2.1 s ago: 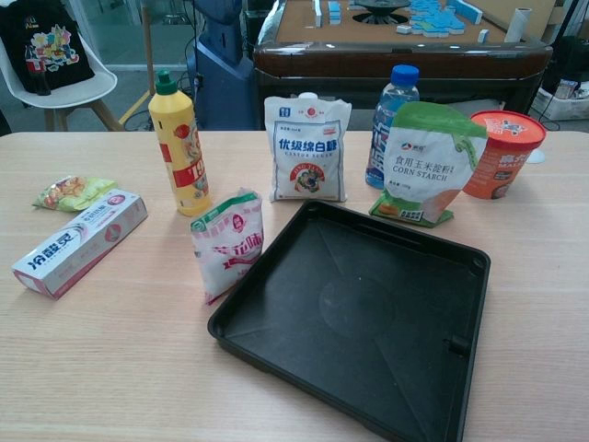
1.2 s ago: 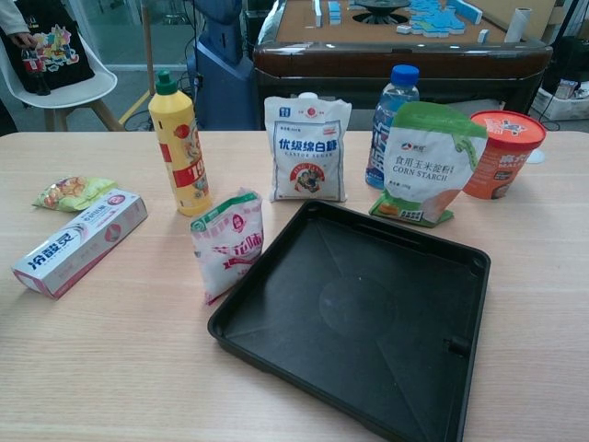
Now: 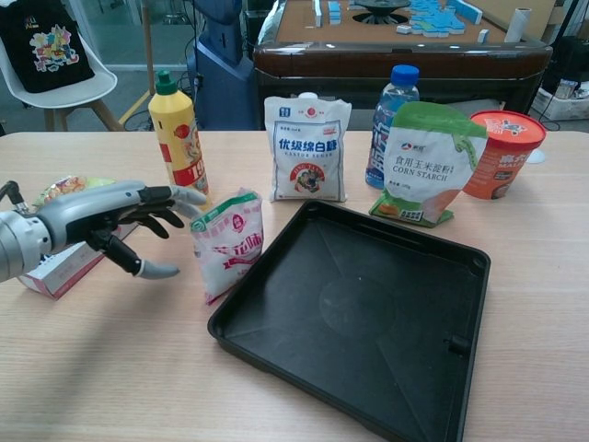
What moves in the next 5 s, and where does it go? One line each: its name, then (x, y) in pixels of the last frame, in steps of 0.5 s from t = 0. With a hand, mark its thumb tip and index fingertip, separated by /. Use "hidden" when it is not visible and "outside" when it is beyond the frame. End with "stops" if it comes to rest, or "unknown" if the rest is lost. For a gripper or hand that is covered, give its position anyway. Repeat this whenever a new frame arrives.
white and pink salt bag: (227, 244) (227, 244) (227, 244) (227, 244) (227, 244) (224, 240) (212, 222) (224, 214) (246, 213) (242, 229) (234, 247)
robot hand: (179, 271)/(206, 199) (213, 271)/(231, 204) (229, 269)/(242, 206) (237, 268)/(247, 209) (246, 267)/(250, 212) (245, 255)/(240, 209) (234, 238)/(231, 192) (239, 233)/(252, 195) (246, 230)/(273, 199) (238, 237)/(270, 210) (233, 249)/(268, 226)

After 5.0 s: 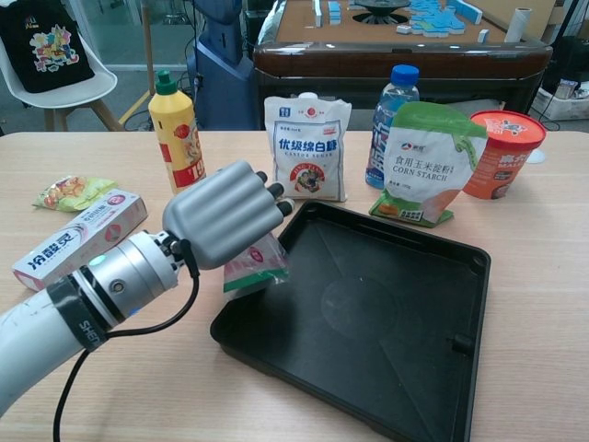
white and pink salt bag: (235, 246) (230, 259) (227, 260) (225, 260) (231, 253) (239, 236) (233, 230) (216, 230) (215, 234) (229, 241) (238, 249)
robot hand: (233, 249)/(268, 226) (229, 259)/(266, 237) (227, 262)/(265, 240) (225, 262)/(263, 239) (231, 256)/(264, 232) (243, 245)/(262, 214) (247, 246)/(247, 207) (233, 246)/(231, 199) (231, 252)/(228, 202) (243, 254)/(254, 191) (255, 256)/(268, 191)

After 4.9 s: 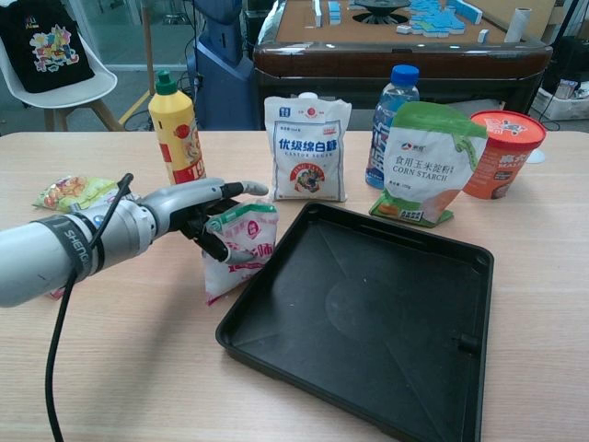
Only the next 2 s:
robot hand: (255, 256)/(268, 192) (252, 256)/(269, 185) (245, 237)/(264, 160) (173, 164)/(193, 83) (37, 176)/(57, 76)

